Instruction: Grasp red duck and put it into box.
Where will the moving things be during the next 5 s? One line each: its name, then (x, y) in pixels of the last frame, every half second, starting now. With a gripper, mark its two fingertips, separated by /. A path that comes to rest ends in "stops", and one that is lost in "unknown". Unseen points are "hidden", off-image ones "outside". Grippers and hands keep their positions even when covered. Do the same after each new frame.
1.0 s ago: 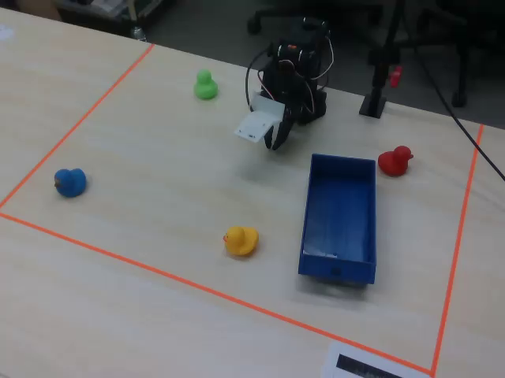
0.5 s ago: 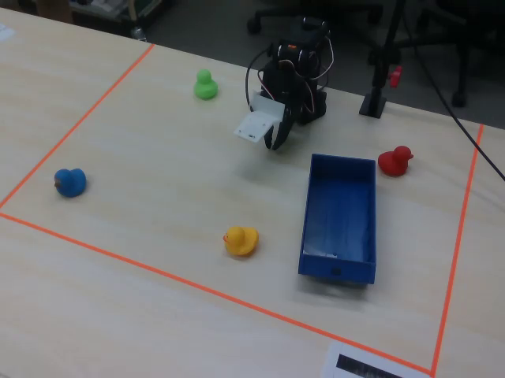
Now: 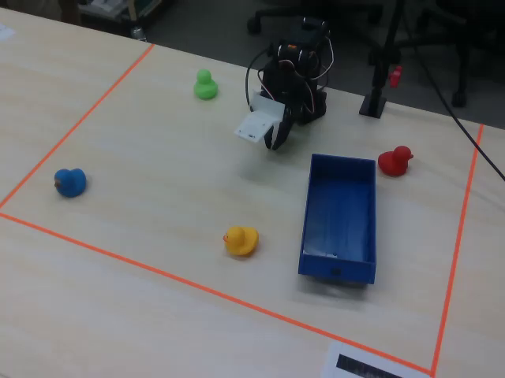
gripper: (271, 150)/(271, 150) (271, 150)/(271, 150) (271, 150)/(271, 150) (271, 150)/(271, 150) (272, 150)/(272, 150) (272, 151)/(272, 151) (297, 109)/(321, 112) (379, 109)/(413, 107) (397, 111)/(432, 103) (394, 142)/(429, 134) (388, 149)/(422, 144)

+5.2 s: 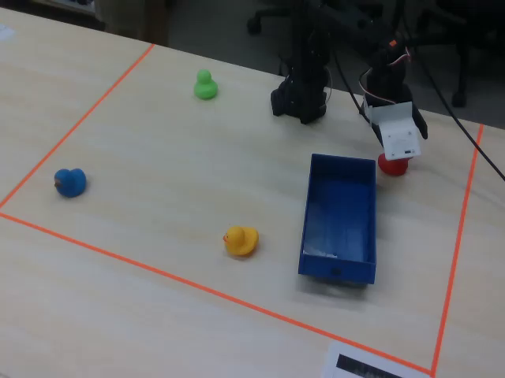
red rubber duck: (395, 161) (395, 161) (395, 161) (392, 157) (385, 151) (378, 146) (363, 182) (348, 220) (336, 241) (327, 258) (327, 258)
blue open box: (339, 219) (339, 219) (339, 219) (338, 220) (337, 221) (333, 228) (331, 233) stops
gripper: (388, 151)/(421, 146) (388, 152)/(421, 148) (390, 156)/(422, 153) (389, 160)/(417, 157) (387, 162)/(393, 161) (381, 128)/(387, 127) (368, 187)/(374, 187) (337, 213)/(344, 212) (327, 210)/(356, 210) (282, 151)/(282, 151) (270, 119)/(270, 119)

